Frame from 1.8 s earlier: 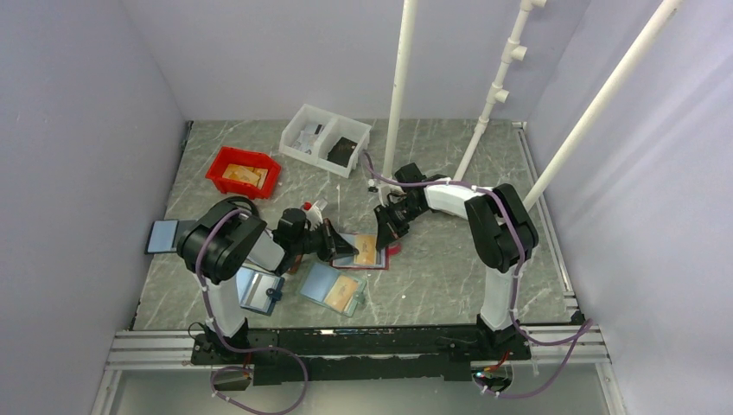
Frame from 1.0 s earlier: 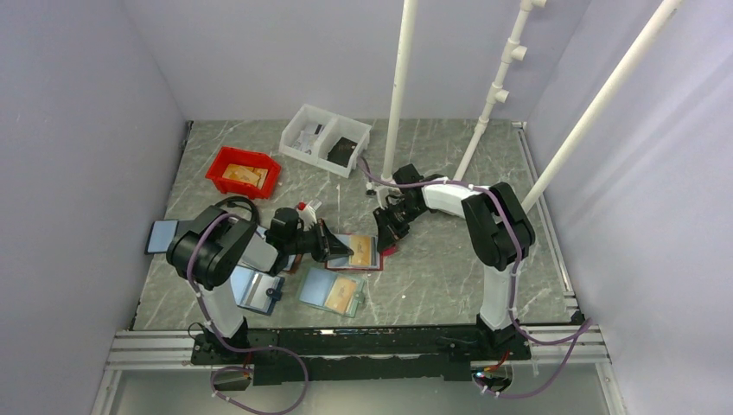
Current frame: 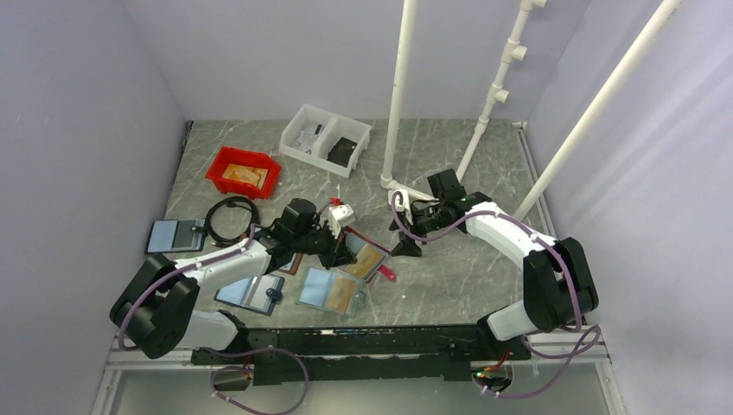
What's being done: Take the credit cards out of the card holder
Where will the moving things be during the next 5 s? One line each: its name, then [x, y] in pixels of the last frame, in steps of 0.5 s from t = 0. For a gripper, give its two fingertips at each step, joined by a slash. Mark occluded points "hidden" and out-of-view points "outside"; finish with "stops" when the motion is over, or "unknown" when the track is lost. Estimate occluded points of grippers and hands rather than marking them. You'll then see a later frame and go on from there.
red card holder: [361, 255] [362, 250] [362, 248] [364, 249] [368, 237] [373, 237] stops
gold credit card: [366, 261] [368, 257] [365, 254] [360, 250] [337, 237] [297, 209] [276, 194] [262, 183] [251, 176] stops
robot's left gripper: [356, 260]/[356, 260] [358, 260]/[358, 260] [356, 253]/[356, 253] [351, 248]/[351, 248] [327, 238]/[327, 238] [289, 215]/[289, 215] [259, 167]/[259, 167] [249, 167]/[249, 167] [243, 175]/[245, 169] [224, 169]/[236, 142] [269, 207]/[283, 191]
robot's right gripper: [391, 254]/[390, 230] [386, 268]/[382, 248] [382, 260]/[382, 257] [385, 260]/[384, 258] [391, 249]/[391, 247] [396, 251]/[399, 245] [404, 243]/[408, 234] [405, 240]/[410, 230] [405, 241]/[410, 229] [403, 241]/[407, 226] [400, 256]/[398, 238]

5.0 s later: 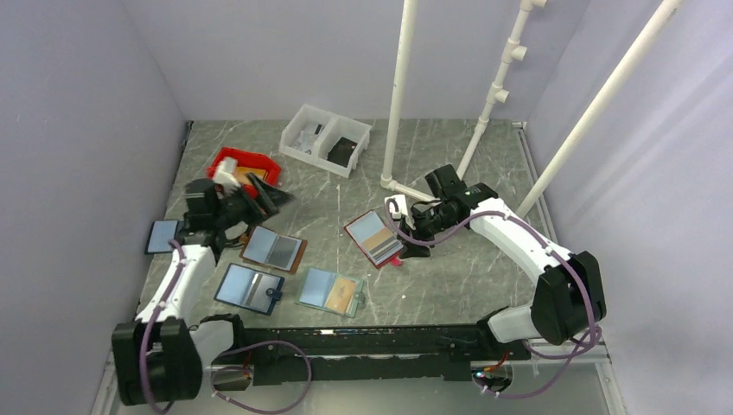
red card holder: [374, 238] [376, 240] [377, 242] [377, 242] [375, 242] [362, 240] [346, 235] [343, 232] [339, 229] [336, 226] [337, 221]
gold credit card: [379, 244] [379, 243] [379, 241] hidden hidden hidden hidden hidden hidden [331, 219] [333, 216]
dark grey credit card: hidden hidden [388, 251] [388, 250] [385, 248] [374, 244] [359, 238] [354, 235] [349, 232] stops
robot's left gripper: [279, 209]/[293, 196] [335, 237]/[354, 248] [361, 236]/[377, 257] [371, 236]/[382, 249] [370, 241]/[377, 246] [362, 238]/[368, 241] [348, 231]/[353, 232] [334, 222]/[340, 223] [318, 215]/[324, 215] [324, 222]/[324, 222] [331, 222]/[331, 222]
robot's right gripper: [400, 257]/[398, 240] [405, 254]/[402, 240] [410, 247]/[409, 233] [411, 246]/[410, 232] [406, 246]/[406, 232] [392, 241]/[394, 232] [386, 240]/[389, 232] [385, 244]/[388, 236] [382, 245]/[385, 237] [381, 245]/[384, 238] [371, 243]/[374, 237]

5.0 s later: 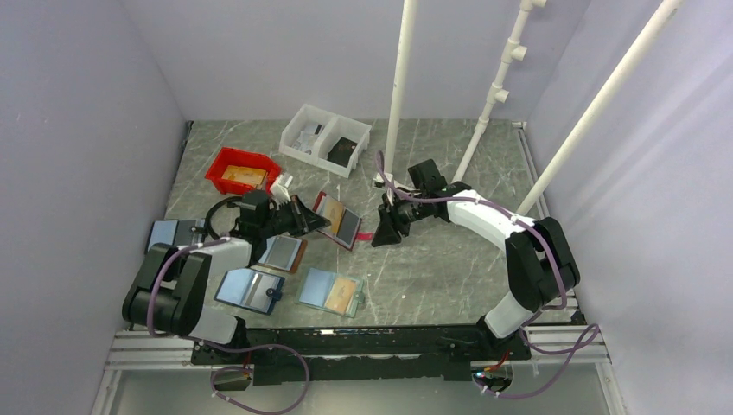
red card holder: [337, 221] [351, 223] [354, 220] [356, 219] [357, 219] [358, 219] [360, 222] [361, 227] [362, 231] [365, 235] [370, 239]
gold credit card: [332, 216] [351, 221] [355, 217] [357, 217] [358, 217] [360, 217] [361, 220] [361, 225] [362, 230] [364, 234] [367, 238]
dark grey credit card: [348, 227] [365, 228] [371, 223] [373, 223] [374, 224] [375, 224] [377, 227] [377, 232] [378, 235] [380, 237] [383, 238]
robot's left gripper: [330, 222]/[330, 222] [350, 230]/[350, 230] [354, 227]/[354, 227] [356, 226]/[356, 226] [358, 227]/[358, 227] [359, 228]/[359, 228] [358, 228]/[360, 227] [346, 227]/[349, 226] [341, 227]/[344, 226] [338, 241]/[346, 238] [360, 245]/[362, 242]

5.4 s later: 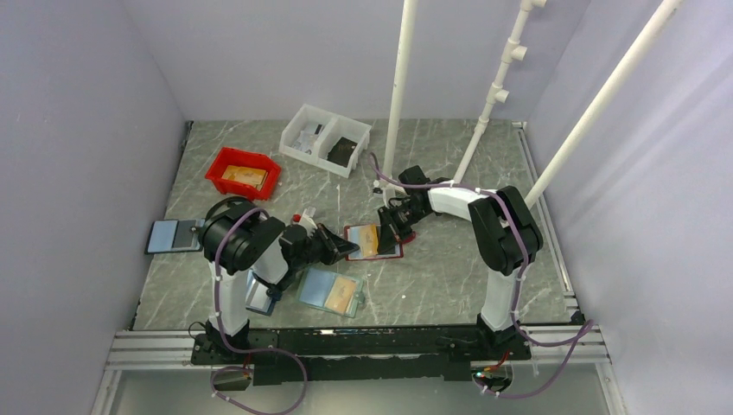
gold credit card: [369, 241] [379, 237] [378, 230] [373, 223] [370, 225] [369, 226] [366, 228] [342, 213] [308, 181] [267, 169] [249, 166]
robot's left gripper: [358, 246]/[358, 246] [352, 244]/[352, 244] [352, 238]/[353, 236] [346, 227]/[354, 225] [356, 235]/[363, 235] [361, 233]/[364, 233] [363, 232]/[363, 232] [340, 225]/[340, 225] [302, 184]/[302, 184] [263, 169]/[263, 169] [248, 162]/[248, 162]
robot's right gripper: [379, 251]/[379, 251] [388, 249]/[388, 249] [392, 237]/[392, 237] [385, 236]/[385, 236] [382, 239]/[382, 239] [381, 241]/[381, 241] [381, 244]/[381, 241] [387, 243]/[388, 234] [391, 240]/[393, 229] [390, 242]/[392, 229] [388, 245]/[389, 232]

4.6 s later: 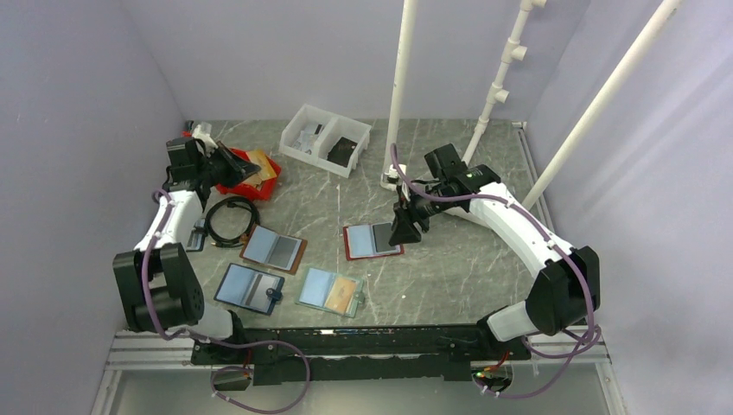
gold credit card: [260, 167] [248, 166] [247, 172] stops
robot's left gripper: [259, 168]/[259, 168] [246, 163]/[246, 163] [247, 166]/[247, 166] [248, 169]/[248, 168] [240, 174]/[246, 158] [222, 193]/[235, 167] [278, 210]/[290, 199] [329, 245]/[344, 241] [348, 236]/[358, 231] [361, 232]/[370, 227] [366, 240]/[374, 235]

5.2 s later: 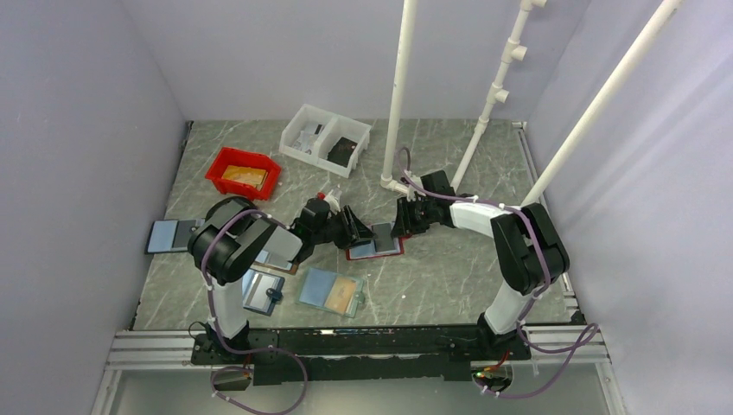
red card holder: [373, 241] [373, 241] [371, 243] [368, 244] [364, 242] [362, 241] [363, 241] [363, 241] [361, 240] [358, 236] [356, 233]
dark grey credit card: [385, 238] [380, 238] [376, 239] [373, 239] [372, 239] [371, 239] [371, 239] stops
robot's left gripper: [370, 240]/[377, 236] [371, 240]/[376, 237] [370, 241]/[370, 241] [366, 240]/[366, 240] [364, 238]/[364, 238] [363, 240]/[363, 240] [364, 239]/[365, 239] [363, 239]/[366, 238] [362, 237]/[366, 236] [363, 236]/[363, 236] [359, 234]/[359, 234]
robot's right gripper: [391, 235]/[396, 234] [388, 235]/[388, 235] [387, 236]/[387, 236] [379, 237]/[383, 236] stops

